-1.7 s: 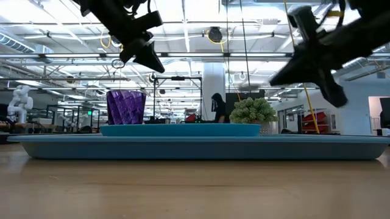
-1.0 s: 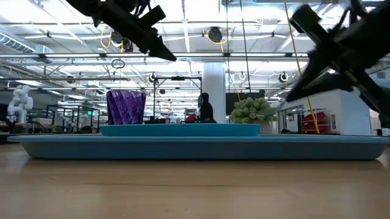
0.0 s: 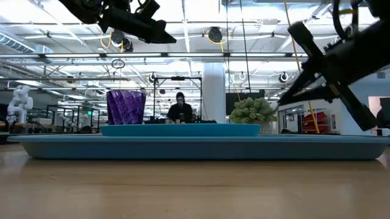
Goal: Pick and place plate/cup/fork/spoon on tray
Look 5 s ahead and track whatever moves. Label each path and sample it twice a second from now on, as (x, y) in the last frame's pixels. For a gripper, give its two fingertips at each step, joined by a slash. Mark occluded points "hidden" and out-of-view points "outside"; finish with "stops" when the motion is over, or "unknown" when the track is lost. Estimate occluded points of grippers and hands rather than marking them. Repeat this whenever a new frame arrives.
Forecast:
metal utensil: (286, 100) (290, 105) (294, 109) (300, 118) (302, 126) (303, 133) (303, 136) stops
robot's left gripper: (175, 41)/(176, 42) (175, 37)/(176, 37) (175, 40)/(175, 41) (175, 41)/(175, 41) (175, 41)/(175, 41) (175, 41)/(175, 41) (175, 41)/(175, 41) (175, 41)/(175, 41) (174, 53)/(175, 53) (174, 62)/(174, 62) (173, 61)/(174, 61)
robot's right gripper: (277, 98)/(277, 98) (276, 100)/(276, 100) (286, 109)/(286, 109) (287, 109)/(292, 115) (289, 108)/(303, 122) (297, 102)/(311, 114) (301, 105)/(316, 118) (294, 109)/(304, 117) (286, 119)/(286, 116) (284, 128)/(280, 124) (283, 138)/(279, 133)

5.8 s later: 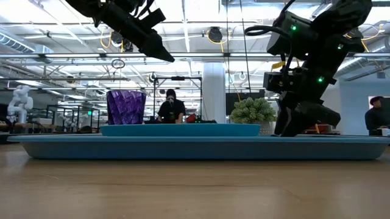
robot's left gripper: (173, 60)/(174, 61) (173, 60)/(174, 61) (173, 60)/(174, 61) (173, 61)/(173, 61) (173, 61)/(173, 62) (173, 55)/(173, 55) (138, 20)/(138, 19) (119, 34)/(118, 33) (109, 50)/(108, 49) (99, 54)/(98, 53) (102, 73)/(100, 72)
robot's right gripper: (280, 139)/(276, 133) (284, 140)/(280, 135) (283, 139)/(279, 133) (282, 139)/(278, 133) (279, 120)/(276, 116) (275, 85)/(275, 84) (292, 38)/(291, 43) (306, 56)/(304, 62) (306, 64)/(304, 70) (310, 56)/(303, 63) (309, 58)/(302, 64)

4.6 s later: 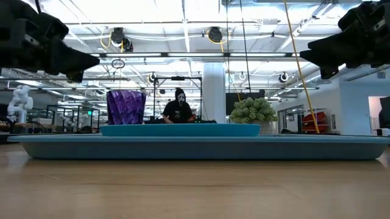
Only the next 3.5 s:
robot's left gripper: (99, 61)/(97, 60) (102, 73)/(101, 71) (102, 68)/(101, 67) stops

